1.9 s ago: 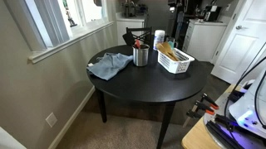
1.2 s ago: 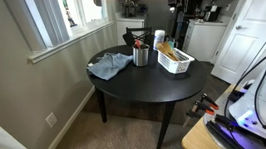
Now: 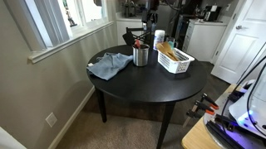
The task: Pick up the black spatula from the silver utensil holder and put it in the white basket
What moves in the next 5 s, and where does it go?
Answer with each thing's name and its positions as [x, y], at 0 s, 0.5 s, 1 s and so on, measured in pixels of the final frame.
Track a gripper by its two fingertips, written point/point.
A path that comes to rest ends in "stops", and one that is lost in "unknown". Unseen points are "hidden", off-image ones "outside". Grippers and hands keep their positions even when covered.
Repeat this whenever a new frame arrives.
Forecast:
gripper: [153, 31]/[146, 31] [148, 31]/[141, 32] [145, 32]/[138, 34] [139, 31]/[134, 34] [139, 31]/[134, 34] [138, 31]/[133, 34] [133, 32]/[128, 36] [131, 35]/[126, 39] [130, 37]/[125, 40] [136, 41]/[134, 42] [137, 41]/[137, 41]

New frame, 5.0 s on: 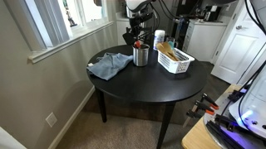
black spatula: [134, 47] [135, 47] [135, 47] [135, 47] [135, 47] [135, 47] [135, 44] [134, 40] [132, 31] [136, 31] [145, 37]
gripper: [137, 41]/[137, 41] [136, 39]/[132, 41] [135, 35]/[128, 40] [131, 33]/[125, 37] [131, 34]/[126, 37] [131, 35]/[129, 36] [130, 36]/[129, 36] [127, 28]/[126, 28] [123, 14]/[123, 14] [129, 19]/[129, 19] [137, 26]/[137, 27]

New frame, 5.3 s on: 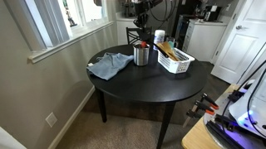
black spatula: [152, 43] [152, 43] [151, 36] [150, 28] [150, 21] [160, 25] [165, 34] [167, 39] [172, 43] [175, 45] [177, 46]
gripper: [143, 32]/[143, 32] [145, 33]/[145, 34] [140, 29]/[139, 29] [134, 16]/[133, 16] [143, 9]/[143, 9] [155, 15]/[154, 15] [159, 22]/[159, 22] [162, 24]/[161, 25] [166, 30]/[166, 30] [169, 32]/[168, 32] [172, 33]/[172, 33]

